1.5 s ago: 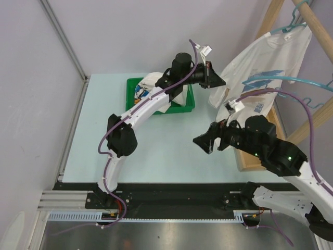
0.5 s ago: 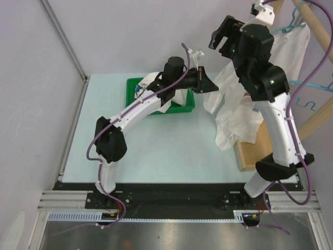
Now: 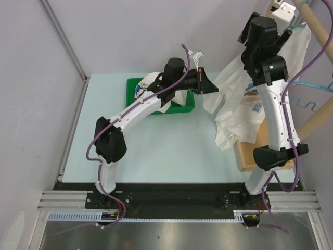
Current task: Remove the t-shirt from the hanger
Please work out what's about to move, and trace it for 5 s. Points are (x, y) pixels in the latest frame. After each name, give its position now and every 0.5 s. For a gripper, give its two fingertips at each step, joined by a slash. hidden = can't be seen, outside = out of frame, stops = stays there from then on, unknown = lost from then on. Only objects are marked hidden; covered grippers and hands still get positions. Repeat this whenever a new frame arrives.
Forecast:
white printed t-shirt: (253, 86) (253, 85) (253, 84) (249, 86) (230, 101) (221, 115) (216, 119) (216, 121) (210, 118) (202, 112) (206, 110)
teal plastic hanger: (288, 30) (286, 27) (285, 24) (276, 25) (237, 55) (213, 87) (204, 95) (202, 96) (197, 94) (191, 90) (188, 91)
robot's left gripper: (218, 90)/(218, 90) (221, 93)/(221, 93) (223, 86)/(223, 86) (218, 84)/(221, 85) (169, 94)/(180, 105) (181, 83)/(187, 86) (183, 81)/(191, 85) (186, 71)/(195, 73) (188, 67)/(188, 67) (180, 66)/(180, 66) (177, 65)/(177, 65)
robot's right gripper: (253, 32)/(273, 43) (264, 30)/(276, 40) (261, 25)/(268, 31) (245, 17)/(253, 22) (207, 53)/(215, 54) (195, 99)/(200, 95) (191, 108)/(193, 102) (189, 111)/(191, 106) (185, 122)/(192, 111) (184, 146)/(195, 134) (186, 141)/(190, 138)

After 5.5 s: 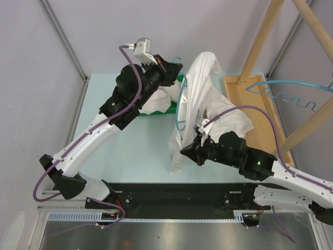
white printed t-shirt: (206, 114) (204, 119) (202, 130) (204, 136) (206, 139) stops
teal plastic hanger: (188, 95) (186, 103) (164, 119) (158, 126) (161, 120) (171, 111) (172, 104) (169, 104) (169, 103) (194, 73) (261, 53)
robot's left gripper: (180, 64)/(180, 64) (185, 67)/(185, 67) (170, 87)/(170, 87) (151, 105)/(151, 105) (148, 97)/(148, 97) (158, 87)/(158, 87) (155, 83)/(155, 83) (152, 85)/(152, 85) (146, 86)/(152, 83) (111, 92)/(124, 91) (119, 102)/(133, 102)
robot's right gripper: (181, 151)/(181, 151) (185, 153)/(185, 153) (199, 131)/(199, 131) (195, 141)/(197, 141) (177, 141)/(191, 132) (149, 151)/(159, 143) (146, 147)/(153, 141) (148, 151)/(154, 146) (154, 148)/(154, 148) (161, 108)/(161, 108) (208, 51)/(208, 51)

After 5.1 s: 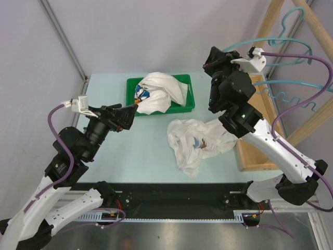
white printed t-shirt: (206, 140) (206, 140) (206, 140) (206, 140) (206, 140) (206, 140) (207, 139) (209, 139) (202, 127) (173, 94) (158, 86)
teal plastic hanger: (273, 49) (296, 63) (301, 73) (304, 77) (300, 78) (300, 75) (301, 76) (298, 78) (299, 76) stops
robot's left gripper: (123, 104)/(137, 104) (130, 105)/(145, 106) (131, 105)/(145, 106) (132, 107)/(146, 108) (142, 111)/(156, 112) (179, 130)/(195, 137) (193, 140)/(208, 149) (202, 143)/(214, 151) (197, 134)/(197, 134) (161, 66)/(161, 66) (158, 61)/(158, 61)
robot's right gripper: (216, 48)/(216, 48) (254, 42)/(254, 42) (250, 50)/(250, 51) (233, 53)/(245, 73) (252, 77)/(267, 94) (215, 118)/(232, 119) (228, 129)/(241, 127) (232, 133)/(245, 130) (233, 133)/(246, 130) (227, 131)/(242, 127) (222, 129)/(238, 125)

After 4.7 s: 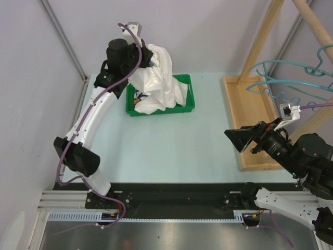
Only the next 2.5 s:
white printed t-shirt: (155, 76) (160, 94) (157, 96) stops
robot's left gripper: (152, 53)/(152, 53) (164, 77)/(164, 77) (156, 93)/(157, 93) (146, 85)/(159, 80) (157, 103)/(172, 105) (148, 147)/(159, 152)
robot's right gripper: (225, 130)/(240, 127) (220, 128)/(236, 125) (214, 129)/(230, 126) (201, 133)/(217, 129) (179, 143)/(193, 138) (187, 157)/(198, 157)

